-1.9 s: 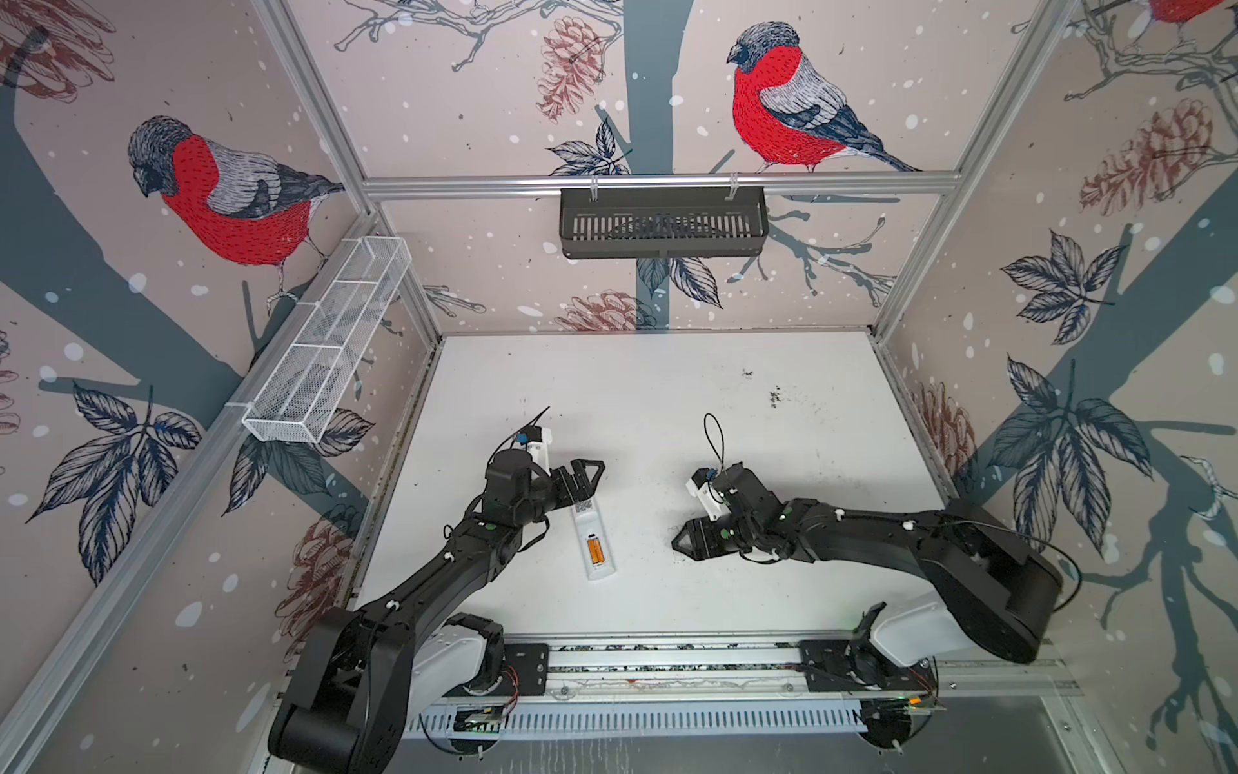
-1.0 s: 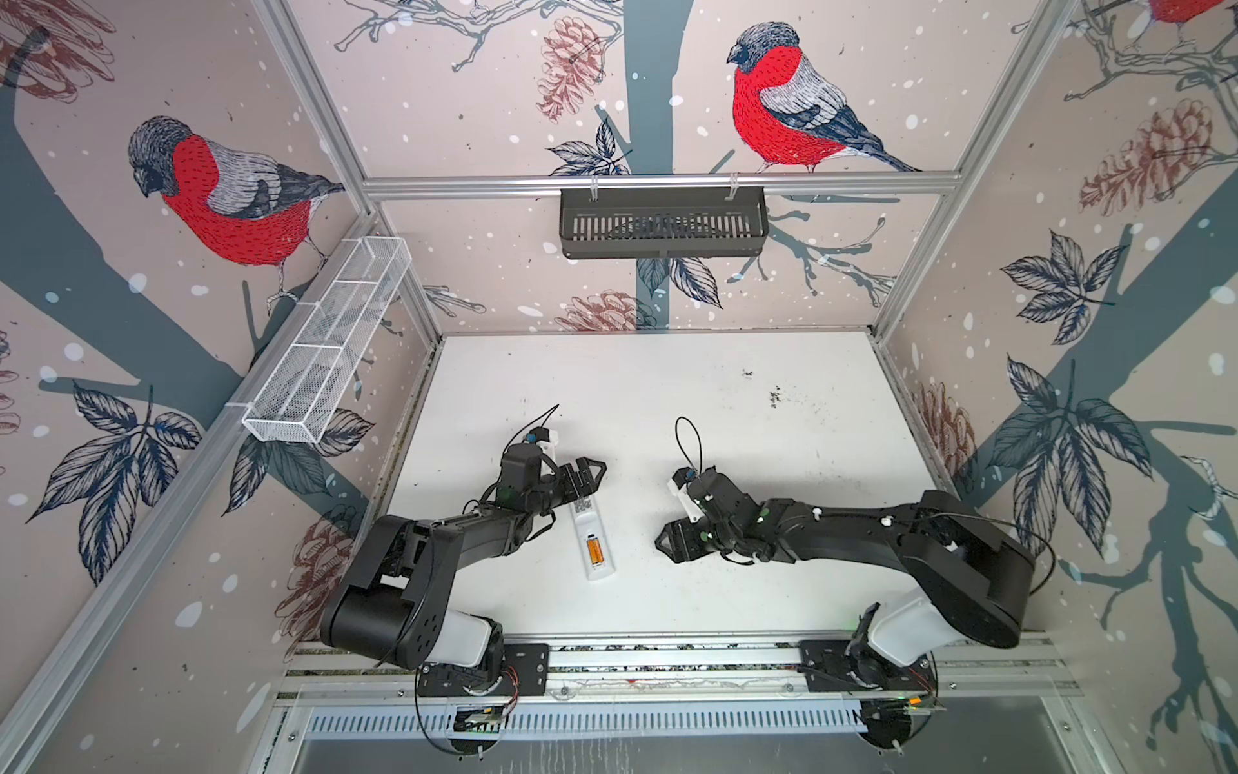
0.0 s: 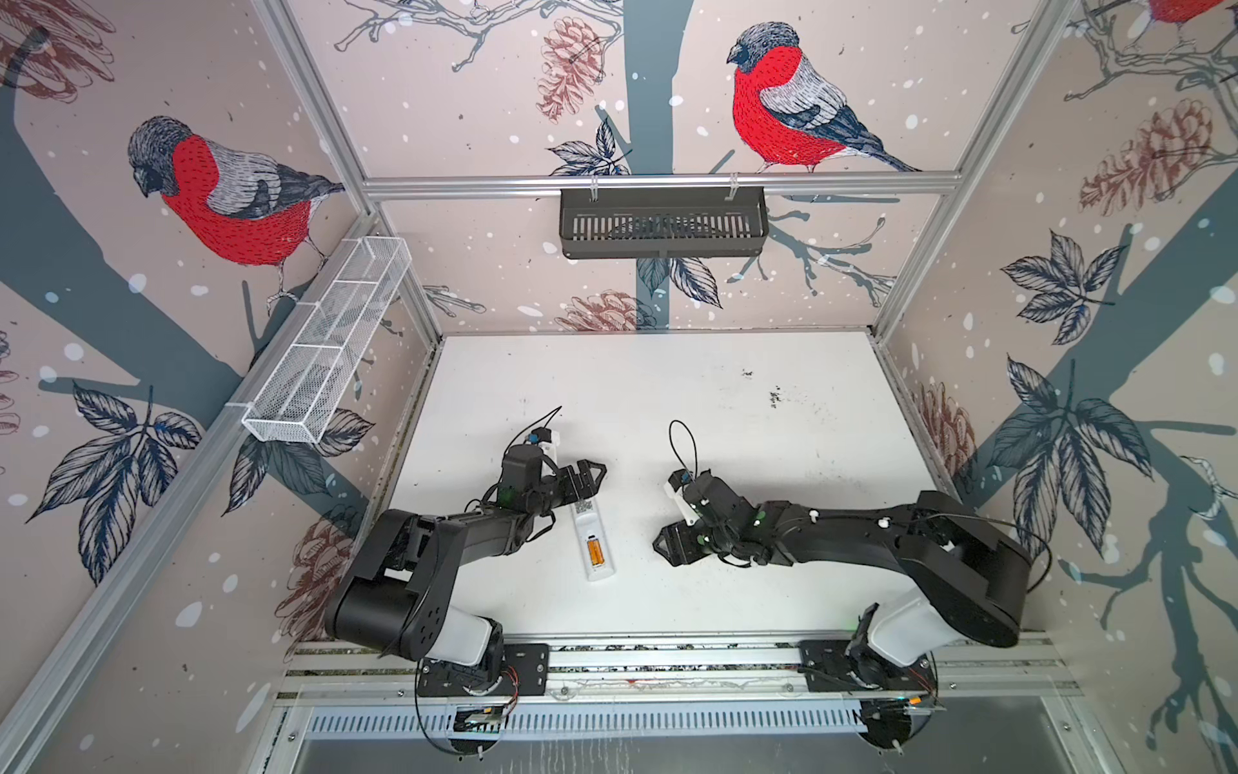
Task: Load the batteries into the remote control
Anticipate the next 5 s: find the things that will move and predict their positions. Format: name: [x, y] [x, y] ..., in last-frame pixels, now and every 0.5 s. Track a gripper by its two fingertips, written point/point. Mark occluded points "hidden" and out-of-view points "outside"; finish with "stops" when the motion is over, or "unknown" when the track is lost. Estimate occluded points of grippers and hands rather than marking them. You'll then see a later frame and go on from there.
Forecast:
left gripper: [607, 466]/[594, 491] [610, 474]/[598, 499] [613, 503]/[599, 528] [617, 531]/[601, 556] [627, 550]/[610, 575] [617, 540]/[603, 566] [613, 541]/[598, 568] [612, 550]/[597, 575] [601, 536]/[590, 562] [598, 508]/[589, 534] [604, 490]/[592, 518]
right gripper: [652, 546]/[673, 565] [654, 548]/[674, 569] [654, 550]/[671, 571] [661, 551]/[675, 575] [664, 551]/[678, 576] [668, 549]/[683, 575] [668, 555]/[685, 580] [676, 557]/[693, 582] [679, 555]/[696, 582] [671, 551]/[687, 578] [667, 551]/[684, 579]

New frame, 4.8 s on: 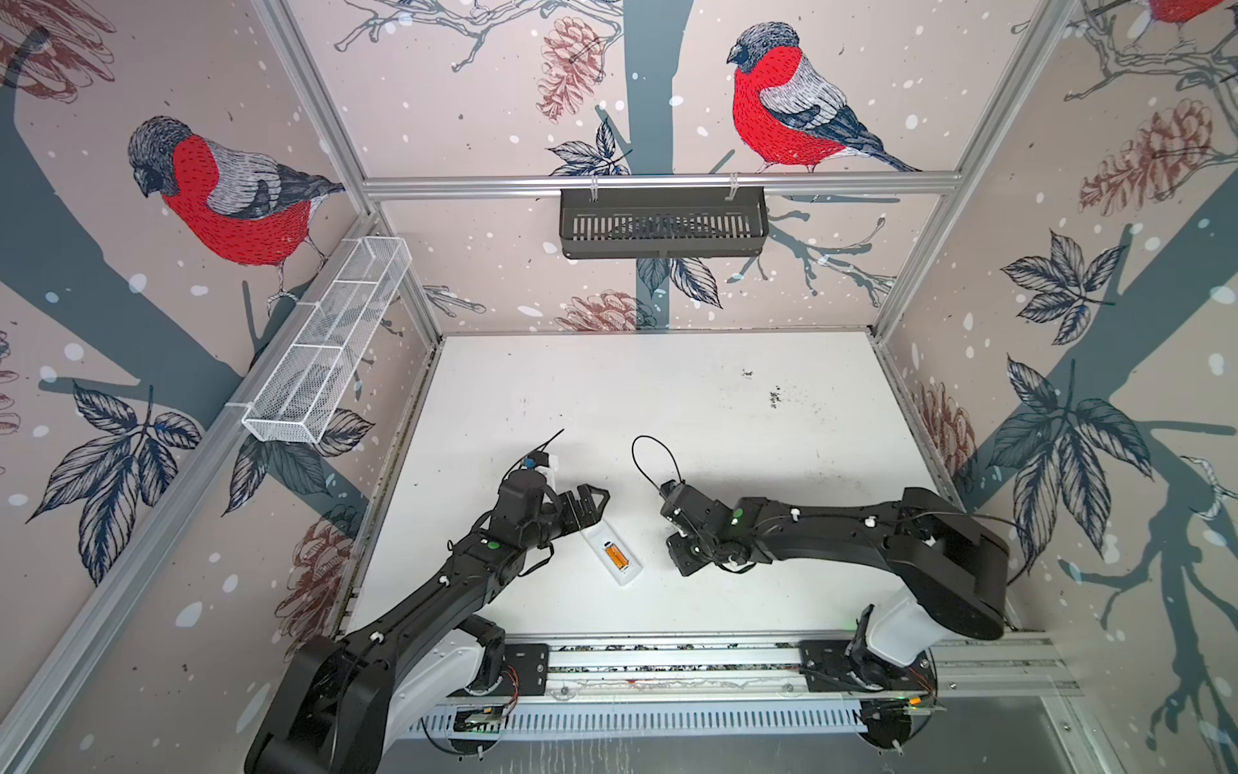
left gripper: [609, 493]/[598, 521] [592, 482]/[582, 512] [586, 479]/[576, 510] stops
right gripper: [667, 548]/[683, 575] [667, 558]/[686, 586] [664, 562]/[685, 593] [656, 559]/[678, 589] [655, 557]/[676, 588] [638, 560]/[660, 591] [618, 555]/[642, 583] [608, 550]/[633, 577] [604, 556]/[629, 583] stops

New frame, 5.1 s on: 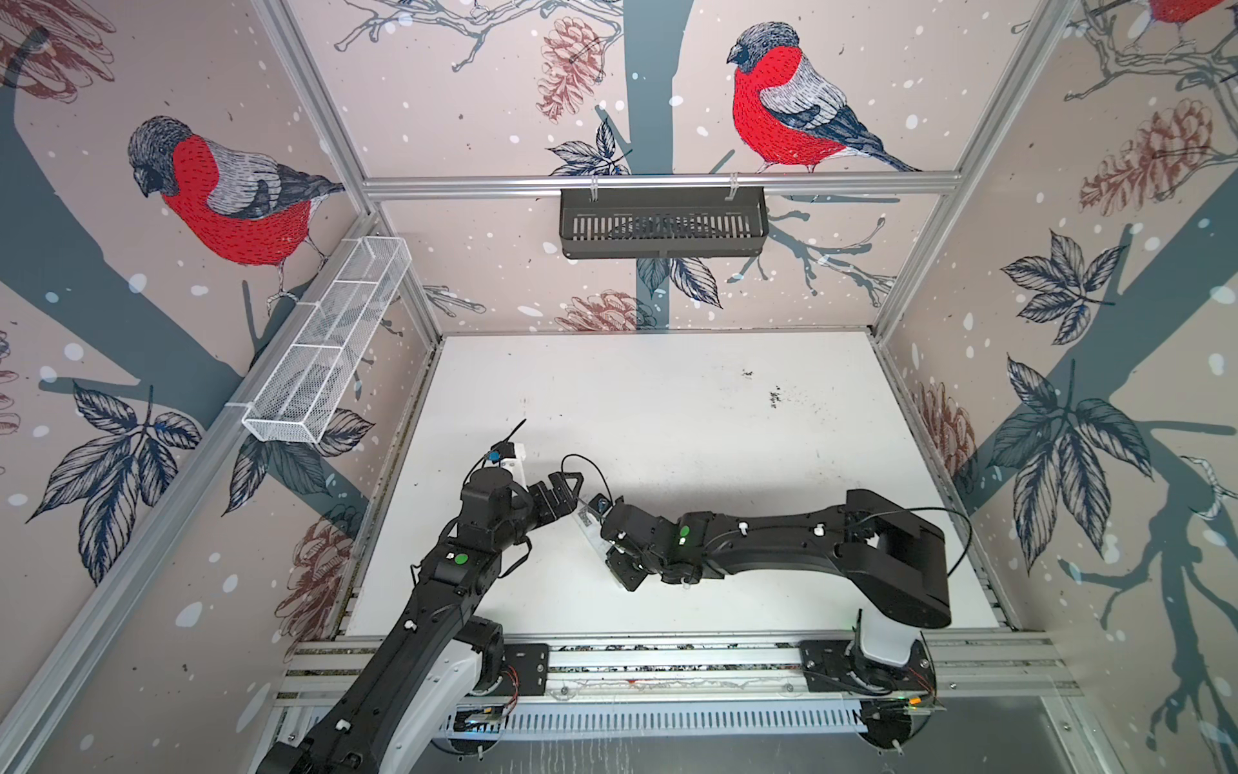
left gripper: [582, 474]/[573, 507] [582, 474]/[573, 507] [582, 474]/[573, 507] [582, 474]/[573, 507] [581, 474]/[573, 507] [580, 474]/[573, 507] [580, 474]/[573, 507] [580, 473]/[573, 506] [586, 476]/[576, 507] [606, 501]/[590, 532] [604, 513]/[590, 540]
right gripper: [607, 563]/[631, 590] [607, 569]/[632, 596] [614, 574]/[639, 601] [612, 575]/[640, 603] [619, 570]/[645, 598] [626, 574]/[651, 601] [622, 575]/[649, 602] [614, 566]/[640, 594] [615, 563]/[638, 592] [625, 575]/[650, 602] [627, 575]/[652, 604]

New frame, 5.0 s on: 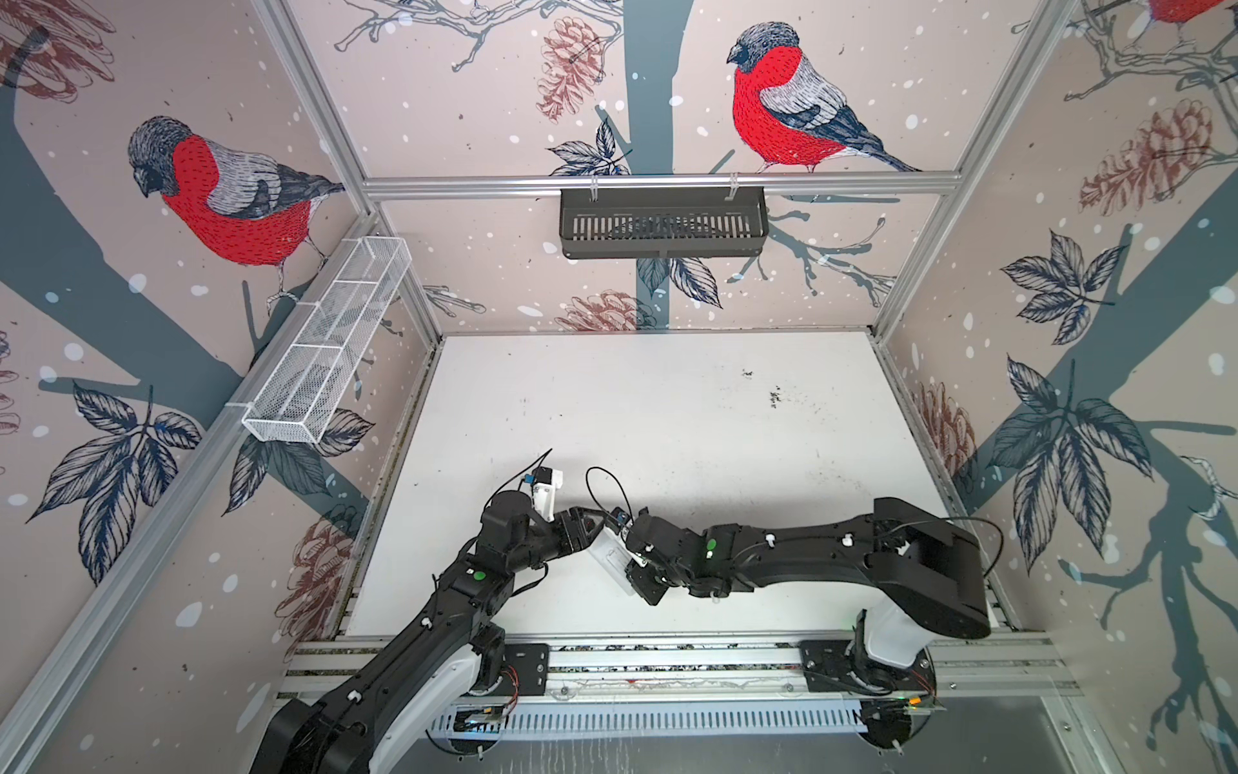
white remote control: [609, 553] [609, 552] [609, 551] [609, 551] [609, 551] [609, 551] [609, 551] [606, 550] [611, 534] [626, 495] [635, 477]
white battery cover: [625, 571] [625, 571] [625, 571] [625, 571] [625, 571] [625, 571] [625, 571] hidden hidden [642, 509] [652, 502]
left gripper: [604, 513]/[590, 540] [606, 534]/[586, 556] [610, 545]/[587, 566] [613, 547]/[591, 567] [614, 542]/[593, 561] [616, 539]/[595, 558] [611, 524]/[593, 547] [588, 485]/[578, 518] [584, 480]/[573, 515] [597, 472]/[579, 512] [614, 457]/[615, 489]
right gripper: [627, 575]/[652, 604] [627, 573]/[653, 602] [627, 573]/[654, 602] [627, 571]/[653, 600] [627, 569]/[652, 598] [627, 569]/[652, 598] [621, 570]/[646, 597] [605, 572]/[630, 599] [608, 564]/[635, 591] [628, 528]/[655, 553] [645, 512]/[666, 508]

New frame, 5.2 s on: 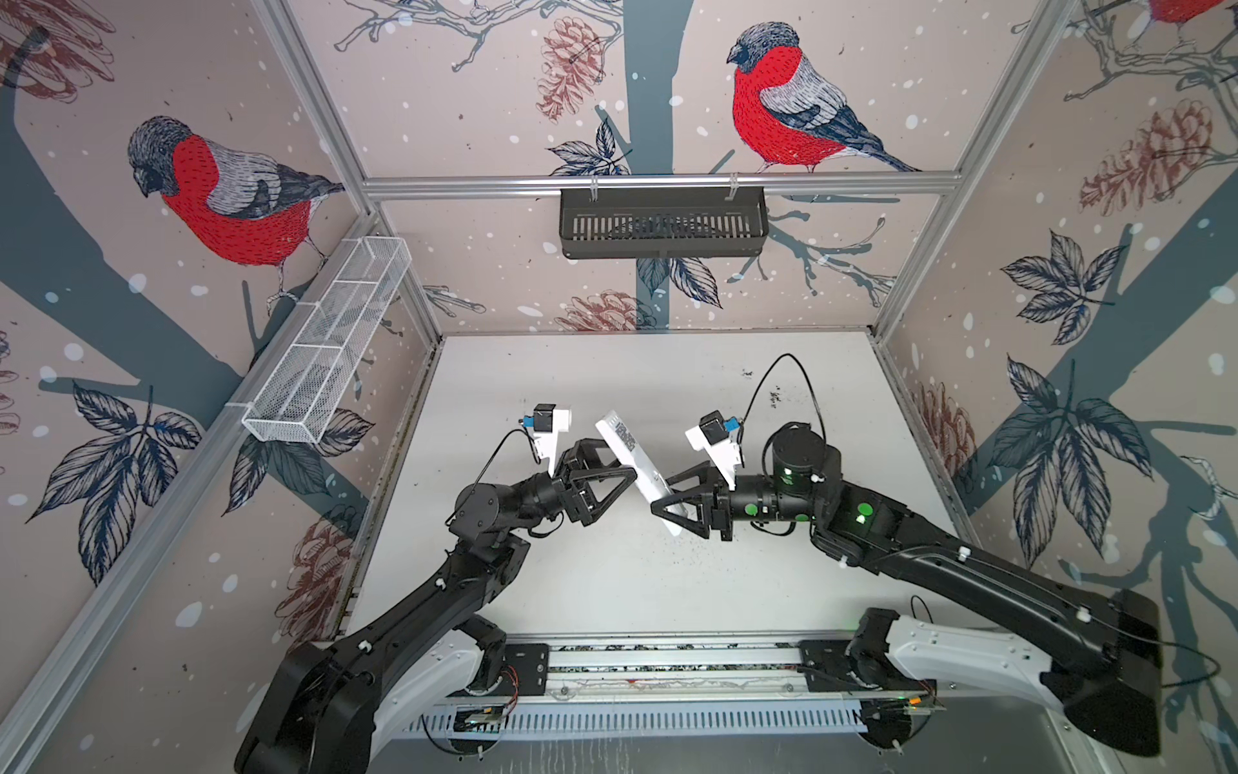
left gripper: [623, 449]/[634, 476] [635, 447]/[638, 471] [641, 450]/[644, 469] [641, 447]/[649, 463] [639, 441]/[647, 457] [653, 440]/[655, 462] [661, 437]/[659, 464] [592, 406]/[594, 435] [461, 455]/[483, 461] stops
right gripper: [652, 507]/[669, 486] [652, 519]/[666, 493] [653, 525]/[667, 496] [670, 523]/[693, 497] [693, 519]/[725, 498] [694, 524]/[726, 501] [697, 524]/[728, 504] [735, 459]/[740, 490] [783, 438]/[787, 466] [809, 428]/[805, 457] [816, 432]/[810, 462]

